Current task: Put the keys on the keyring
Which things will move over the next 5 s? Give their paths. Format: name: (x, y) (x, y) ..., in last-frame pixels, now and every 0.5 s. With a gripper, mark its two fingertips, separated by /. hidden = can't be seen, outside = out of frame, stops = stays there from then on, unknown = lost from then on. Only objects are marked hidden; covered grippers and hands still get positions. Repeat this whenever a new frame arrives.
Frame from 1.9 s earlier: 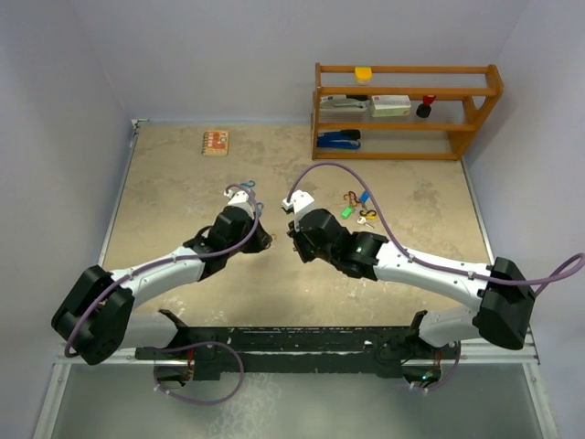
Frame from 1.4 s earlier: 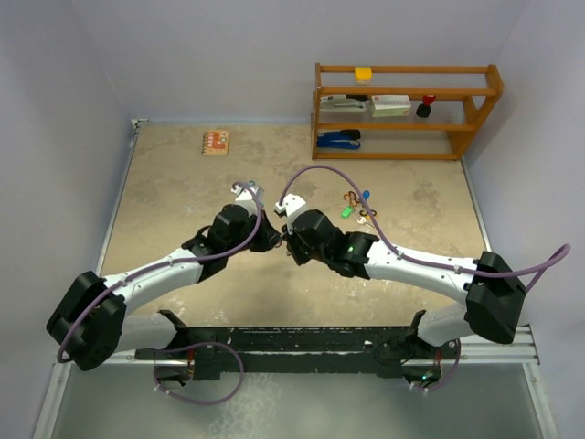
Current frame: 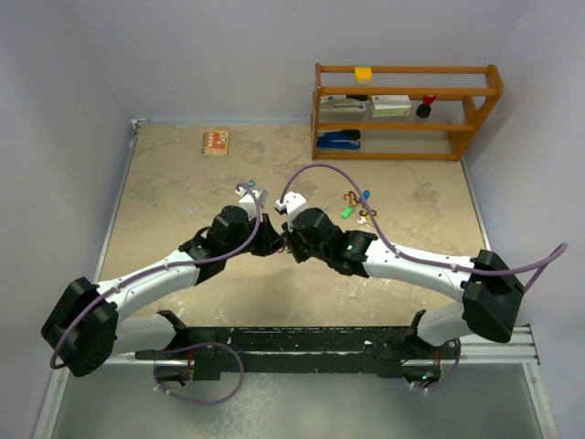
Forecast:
robot's right gripper: (288, 244)/(288, 244) (288, 243)/(288, 243) (289, 242)/(289, 242) (290, 241)/(290, 241) (293, 238)/(293, 238) (296, 235)/(296, 235) (297, 235)/(297, 235) (296, 234)/(305, 230) (293, 234)/(300, 232) (291, 234)/(296, 232) (293, 233)/(295, 233)

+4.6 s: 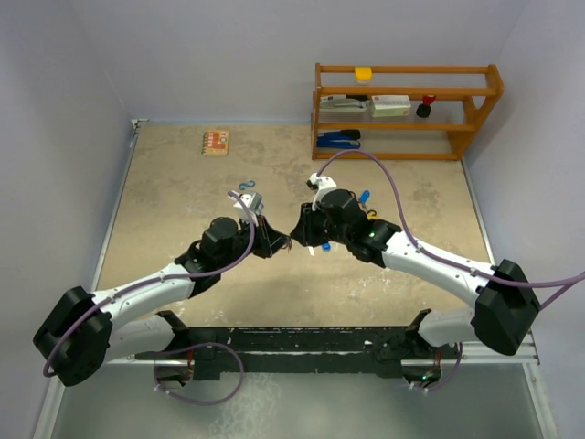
orange S-shaped clip: (289, 243) (291, 246) (292, 249) (303, 242) (322, 227) (329, 220) (336, 212) (340, 208) hidden (340, 208) hidden
key with black tag: (286, 246) (289, 248) (293, 247) (296, 245) hidden hidden hidden (352, 212) hidden (352, 212) (352, 212)
robot's left gripper: (288, 237)/(289, 238) (289, 239)/(291, 239) (285, 235)/(294, 238) (261, 223)/(272, 223) (259, 229)/(270, 228) (258, 230)/(270, 229) (256, 232)/(268, 230) (242, 233)/(259, 229) (233, 235)/(253, 227) stops
robot's right gripper: (292, 234)/(296, 232) (293, 233)/(294, 233) (296, 236)/(296, 236) (304, 231)/(304, 231) (326, 216)/(326, 216) (356, 198)/(356, 198) (349, 191)/(367, 190) (321, 209)/(339, 204) (304, 238)/(319, 232) (302, 241)/(315, 236) (309, 237)/(326, 232)

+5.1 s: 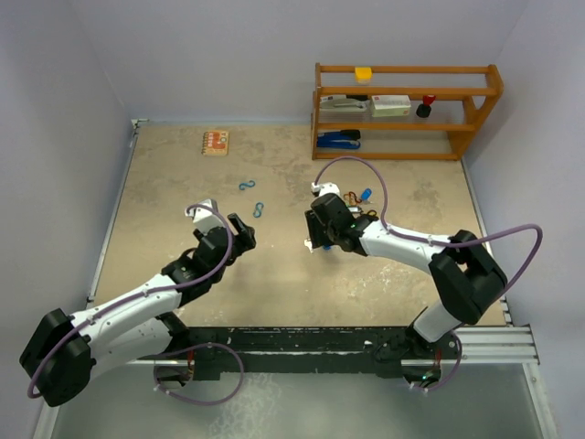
key with blue tag: (325, 240) hidden hidden hidden hidden hidden hidden (329, 222) stops
robot's left gripper: (230, 236)/(252, 228) (234, 230)/(257, 222) (234, 230)/(256, 222) (232, 230)/(255, 221) (235, 231)/(257, 223) (237, 230)/(260, 222) (239, 224)/(260, 217) (245, 216)/(264, 212) (244, 214)/(261, 212) (248, 209)/(261, 208) (256, 208)/(257, 208)
robot's right gripper: (314, 238)/(331, 233) (319, 243)/(337, 239) (319, 245)/(333, 241) (324, 243)/(330, 241) (328, 230)/(334, 228) (332, 230)/(337, 229) (331, 226)/(336, 224) stops

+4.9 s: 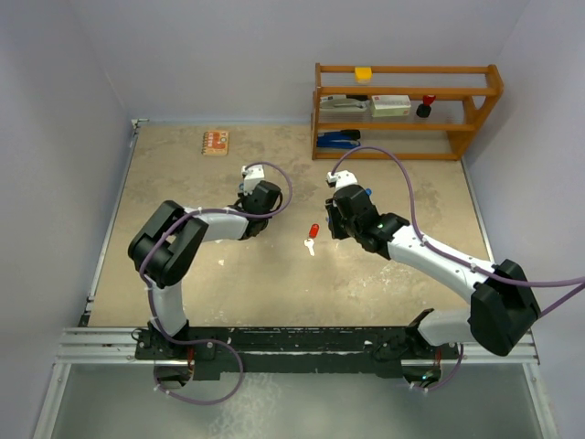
key with blue tag: (329, 221) (328, 222) (324, 224) (314, 229) (306, 232) (305, 227) (304, 222) (302, 218) stops
robot's left gripper: (255, 208)/(257, 208) (265, 204)/(266, 204) (284, 210)/(286, 210) (292, 220)/(294, 220) (293, 222)/(295, 222) (292, 225)/(293, 225) (288, 219)/(289, 219) stops
robot's right gripper: (331, 225)/(336, 223) (330, 225)/(336, 223) (324, 228)/(329, 226) (309, 237)/(313, 234) (307, 235)/(311, 232) (305, 229)/(309, 227) (305, 226)/(310, 224) (302, 222)/(307, 220) stops

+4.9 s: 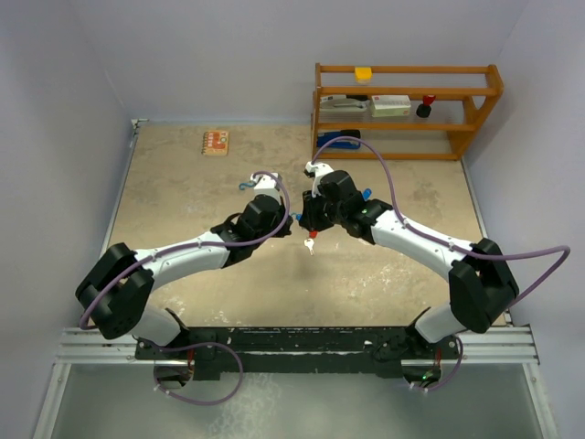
robot's left gripper: (290, 219)/(292, 219) (291, 219)/(293, 219) (292, 218)/(294, 218) (293, 218)/(295, 218) (293, 218)/(295, 218) (294, 219)/(295, 219) (291, 222)/(293, 222) (290, 224)/(292, 224) (290, 225)/(292, 225) (285, 226)/(296, 226) (269, 221)/(286, 220)

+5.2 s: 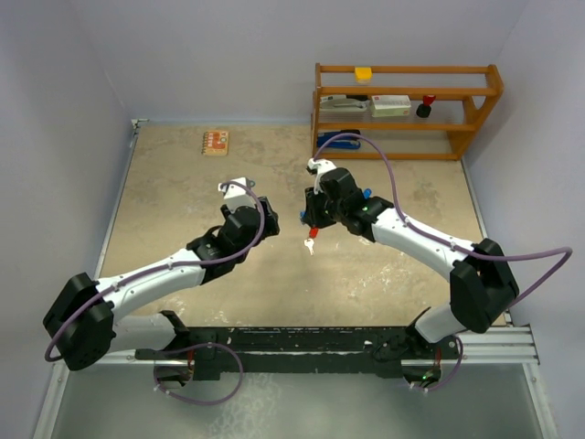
key with blue tag: (303, 216) (321, 210) hidden (353, 200) hidden (324, 196) (324, 196) hidden hidden hidden hidden
blue S-shaped clip: (303, 219) (321, 215) hidden (348, 199) (339, 192) (329, 191) (329, 191) hidden (329, 191) stops
robot's left gripper: (254, 218)/(276, 215) (250, 221)/(272, 217) (250, 222)/(272, 218) (250, 222)/(272, 218) (250, 222)/(272, 218) (249, 222)/(272, 217) (243, 220)/(266, 214) (237, 223)/(261, 216) stops
robot's right gripper: (305, 218)/(310, 216) (333, 207)/(338, 206) (352, 201)/(357, 201) (355, 200)/(360, 199) (341, 188)/(345, 188) (330, 179)/(348, 178) (303, 219)/(321, 214) (301, 235)/(319, 232) (301, 239)/(317, 237) (302, 235)/(312, 234) (308, 234)/(312, 234)

